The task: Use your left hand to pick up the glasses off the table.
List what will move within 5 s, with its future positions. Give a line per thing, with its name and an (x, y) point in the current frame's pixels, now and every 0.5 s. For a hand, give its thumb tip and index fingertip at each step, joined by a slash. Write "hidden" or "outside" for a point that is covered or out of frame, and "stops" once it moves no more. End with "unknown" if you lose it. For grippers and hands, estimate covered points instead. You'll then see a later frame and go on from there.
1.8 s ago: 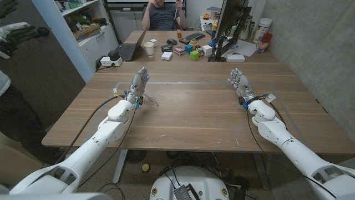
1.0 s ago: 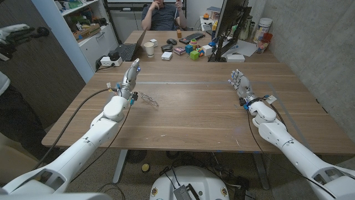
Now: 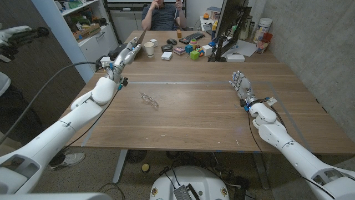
left robot hand: (140, 45)/(136, 38) (147, 50)/(147, 37) (151, 55)/(154, 39) (154, 60)/(157, 43) (155, 67)/(158, 48) (153, 73)/(158, 54) (151, 79)/(159, 61) (150, 84)/(159, 68) (150, 90)/(161, 74) (149, 94)/(161, 80) (149, 98)/(161, 85)

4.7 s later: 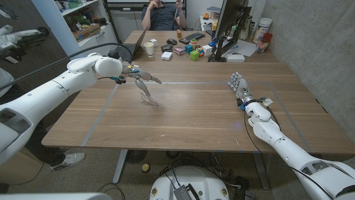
left robot hand: (149, 96)/(161, 83) (148, 99)/(161, 87) (146, 100)/(160, 90) (143, 103)/(159, 92) (142, 104)/(156, 94) (144, 105)/(155, 99) (147, 100)/(153, 101) (147, 100)/(152, 100) (147, 100)/(150, 100) (146, 97)/(148, 98) (145, 94)/(147, 94)

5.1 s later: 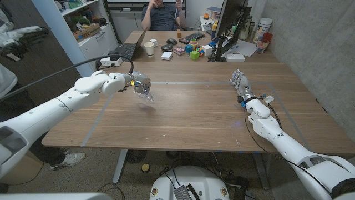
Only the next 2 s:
clear glasses: (144, 95) (143, 90) (143, 85) (143, 79) (143, 76)
left robot hand: (144, 93)/(146, 93) (143, 88)/(146, 89) (142, 83)/(145, 84) (142, 78)/(145, 79) (142, 74)/(145, 76)

